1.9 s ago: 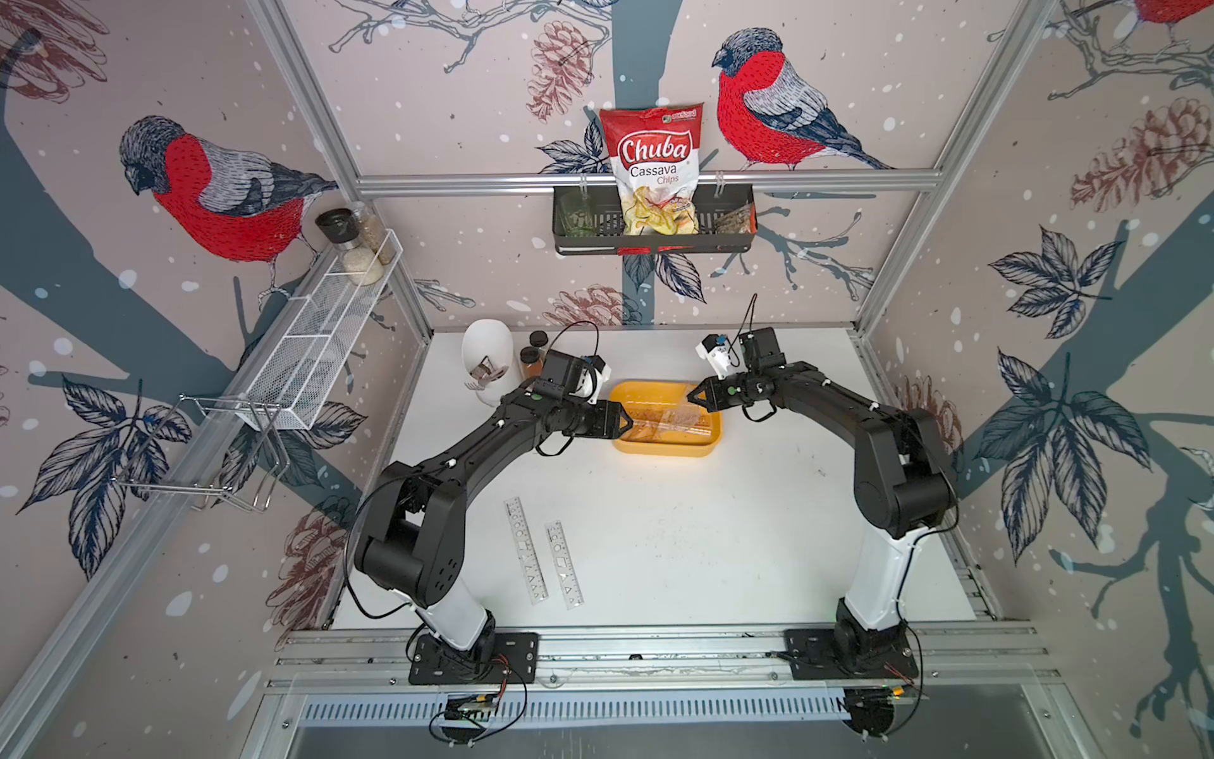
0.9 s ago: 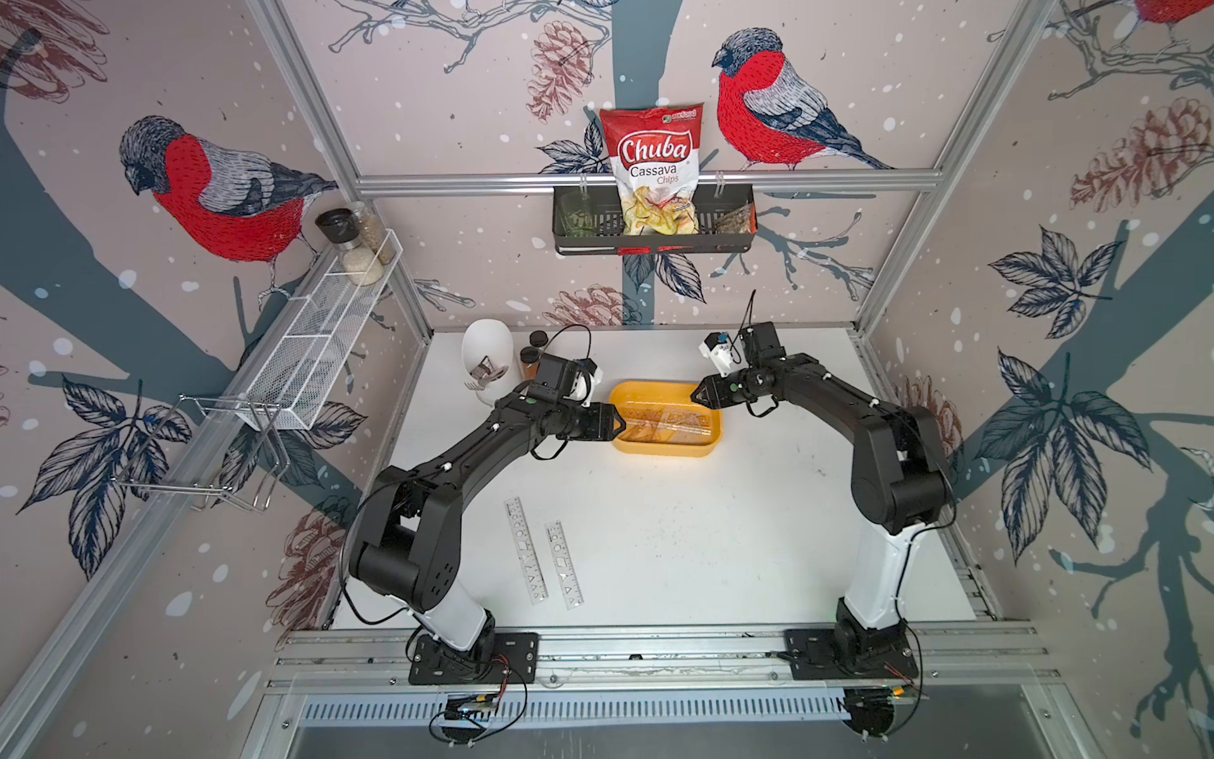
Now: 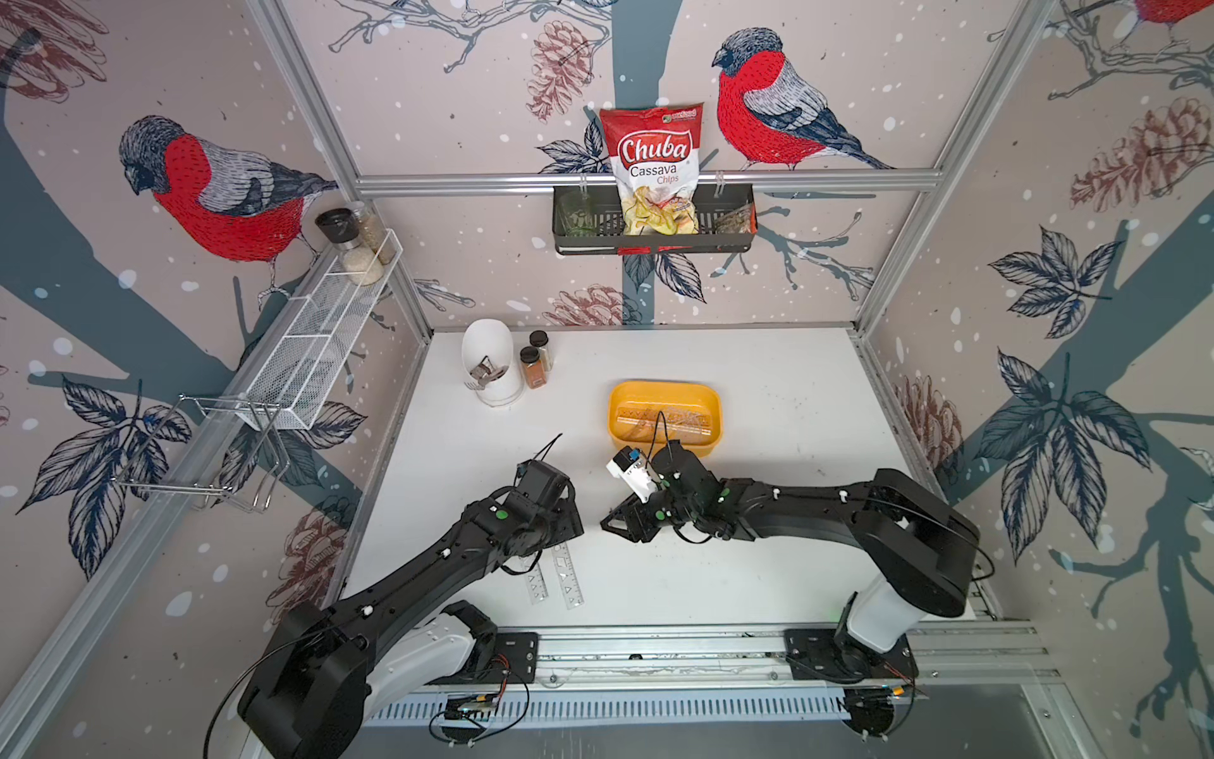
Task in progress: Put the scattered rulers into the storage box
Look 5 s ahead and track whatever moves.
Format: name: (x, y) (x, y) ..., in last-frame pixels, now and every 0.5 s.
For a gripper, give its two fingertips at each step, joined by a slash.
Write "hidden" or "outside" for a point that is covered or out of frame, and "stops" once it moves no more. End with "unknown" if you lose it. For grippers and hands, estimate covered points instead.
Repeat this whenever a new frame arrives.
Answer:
short clear ruler: (563, 564) (565, 564) (572, 561) (600, 548) (605, 545) (611, 546) stops
robot's left gripper: (545, 532)/(578, 519) (551, 567)/(581, 554) (561, 570)/(586, 561) (594, 550)/(607, 547) (592, 552)/(607, 548) (602, 562)/(618, 559) (598, 536)/(613, 531) (594, 542)/(609, 537) (603, 540)/(616, 534) (606, 538)/(617, 533) (615, 535)/(615, 534)

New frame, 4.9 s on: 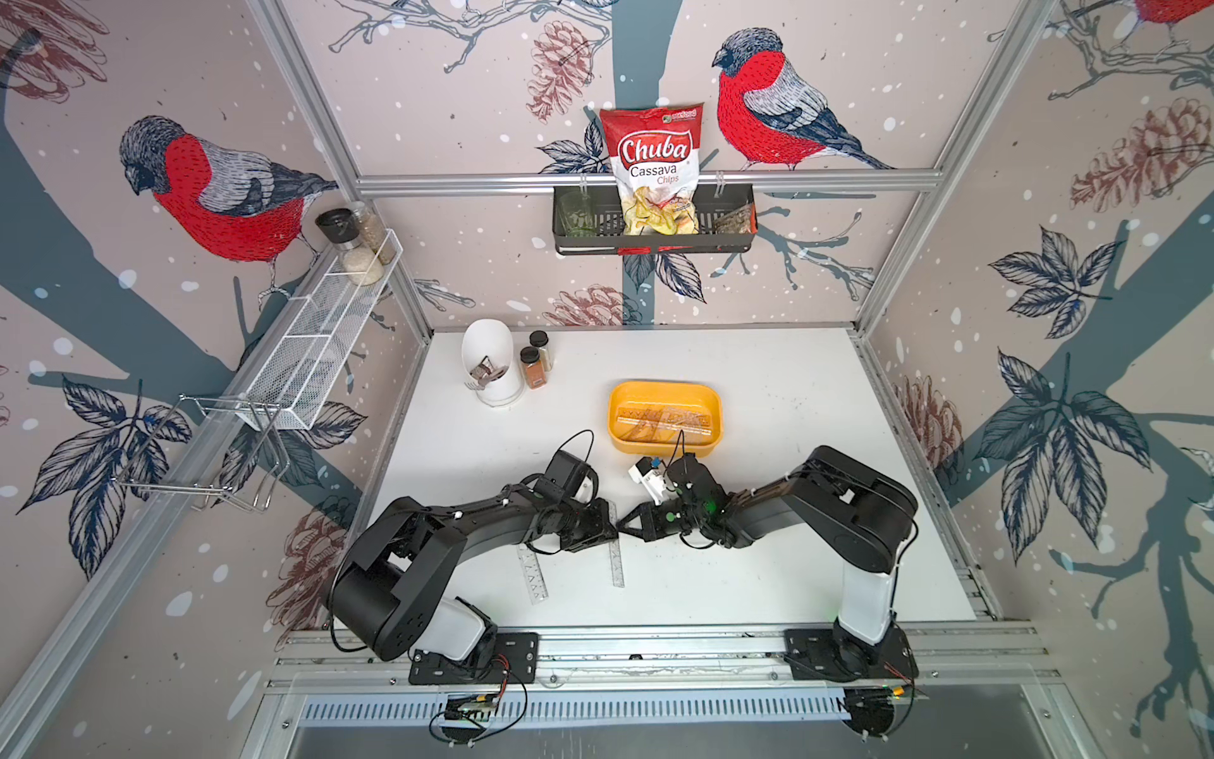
short clear ruler: (615, 545) (631, 528) (639, 533) (640, 527) (645, 476) (649, 418) (648, 398) (645, 406) stops
robot's left gripper: (614, 536)/(616, 536) (638, 515)/(639, 515) (648, 521)/(649, 521) (648, 521)/(649, 521) (594, 439)/(630, 443) (550, 423)/(593, 423) (546, 429)/(590, 429) (546, 431)/(589, 431) (544, 430)/(587, 430) (534, 433)/(578, 431) (503, 507)/(543, 489)
robot's right gripper: (618, 528)/(619, 528) (651, 489)/(660, 482) (651, 497)/(655, 489) (649, 494)/(649, 494) (672, 420)/(672, 420) (684, 368)/(684, 368) (670, 373)/(671, 374) (662, 383)/(663, 383) (662, 373)/(677, 380) (672, 380)/(691, 386) (652, 430)/(665, 430)

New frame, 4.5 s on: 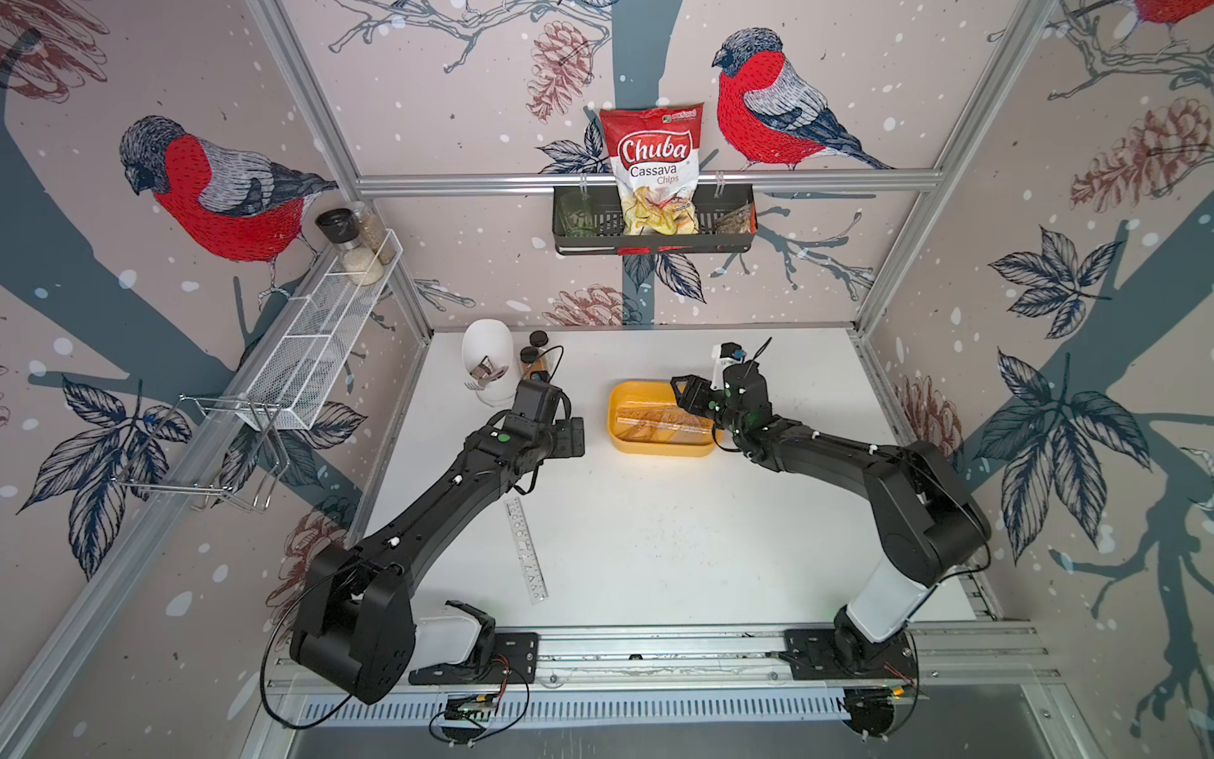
long clear ruler: (525, 548) (525, 548) (525, 548) (525, 548) (527, 548) (530, 548) (531, 548) (531, 548) (532, 547) (544, 536) (575, 509)
robot's left gripper: (534, 432)/(578, 431) (503, 507)/(543, 488) (508, 550)/(540, 532) (514, 552)/(537, 539) (510, 551)/(534, 539) (524, 548)/(536, 542) (528, 544)/(539, 541) (574, 496)/(592, 486) (513, 546)/(543, 521) (539, 534)/(556, 522) (564, 518)/(580, 509)
robot's right gripper: (672, 380)/(691, 386) (652, 430)/(665, 430) (643, 434)/(651, 433) (641, 433)/(648, 432) (645, 433)/(651, 433) (644, 431)/(650, 431) (646, 449)/(653, 448) (622, 465)/(629, 462) (605, 475)/(611, 472) stops

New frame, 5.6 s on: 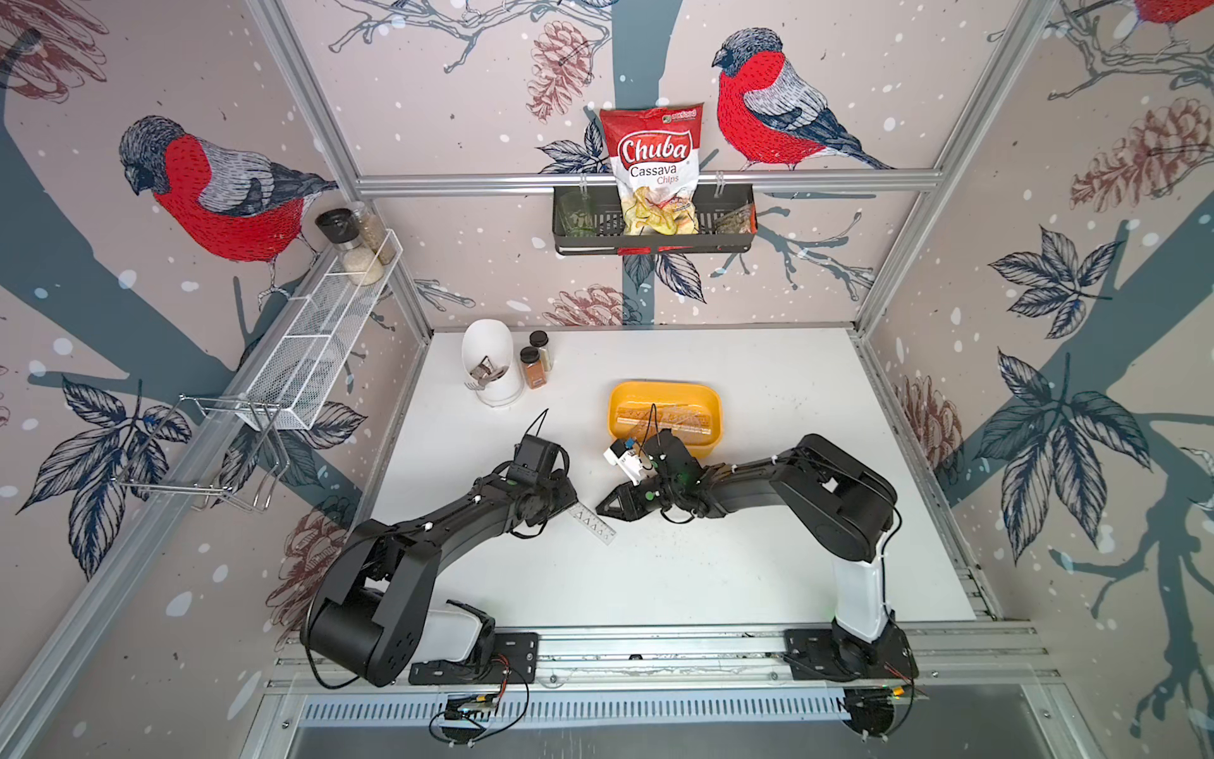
long clear ruler: (575, 509) (583, 502) (584, 501) (584, 501) (583, 501) (580, 501) (580, 499) (588, 494) (604, 494) (621, 501) (622, 501)
robot's left gripper: (557, 506)/(574, 496) (568, 494)/(584, 484) (558, 504)/(574, 492) (566, 501)/(582, 488) (564, 502)/(579, 489) (571, 496)/(581, 487) (577, 490)/(582, 486) (577, 492)/(578, 492) (619, 480)/(620, 480) (631, 487)/(631, 487) (633, 486)/(634, 486)
robot's right gripper: (597, 511)/(602, 508) (593, 522)/(598, 519) (590, 499)/(592, 498) (583, 490)/(585, 490) (583, 495)/(585, 494) (583, 494)/(585, 493) (582, 493)/(583, 493) (598, 468)/(602, 467) (635, 445)/(644, 438) (644, 454)/(649, 448) (638, 463)/(638, 460)

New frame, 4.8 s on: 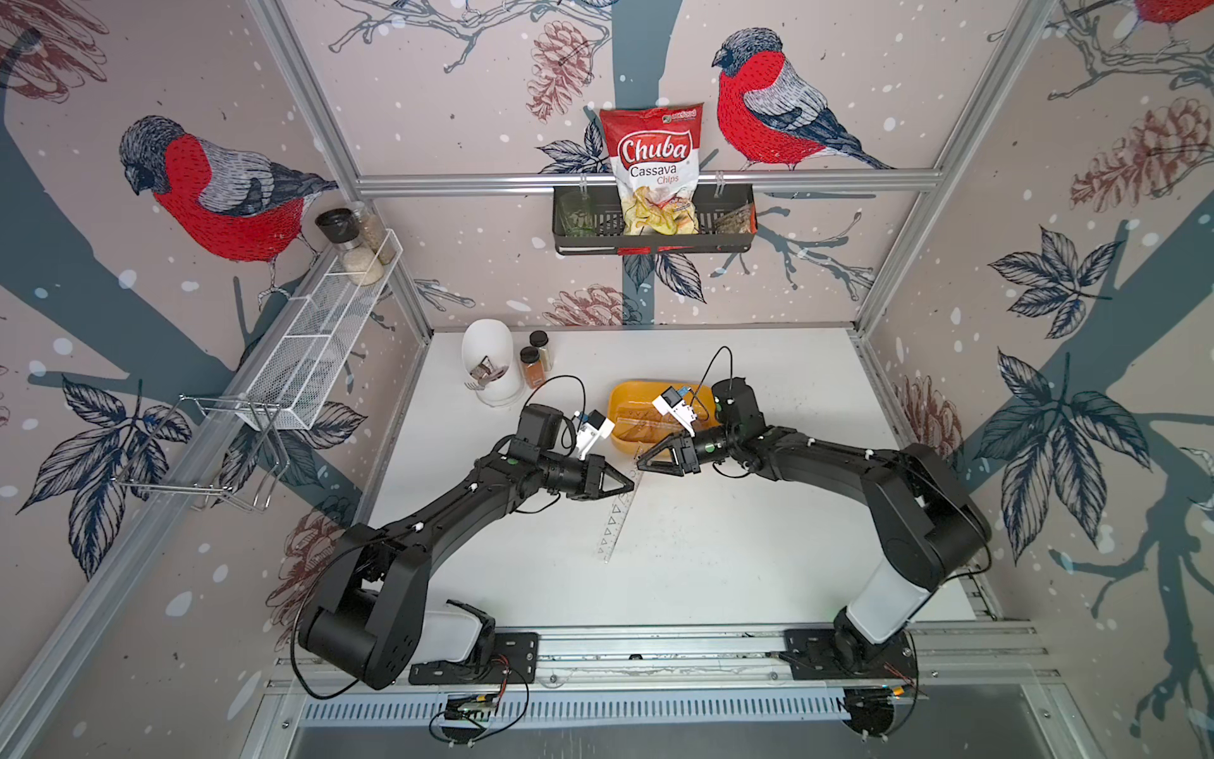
long clear ruler: (622, 501) (623, 497) (635, 439) (656, 398) (656, 406) (654, 417) stops
robot's left gripper: (632, 486)/(633, 486) (633, 486)/(634, 486) (592, 433)/(610, 431) (560, 419)/(583, 416) (557, 423)/(581, 420) (557, 424)/(581, 421) (555, 424)/(578, 420) (553, 423)/(575, 419) (550, 423)/(573, 418) (513, 423)/(556, 417) (460, 450)/(505, 439)
robot's right gripper: (639, 465)/(640, 461) (637, 461)/(637, 461) (661, 407)/(662, 407) (686, 372)/(686, 373) (684, 387)/(685, 388) (674, 399)/(675, 400) (670, 403)/(673, 405) (673, 395)/(686, 402) (689, 395)/(703, 402) (730, 381)/(764, 386) (789, 421)/(836, 430)

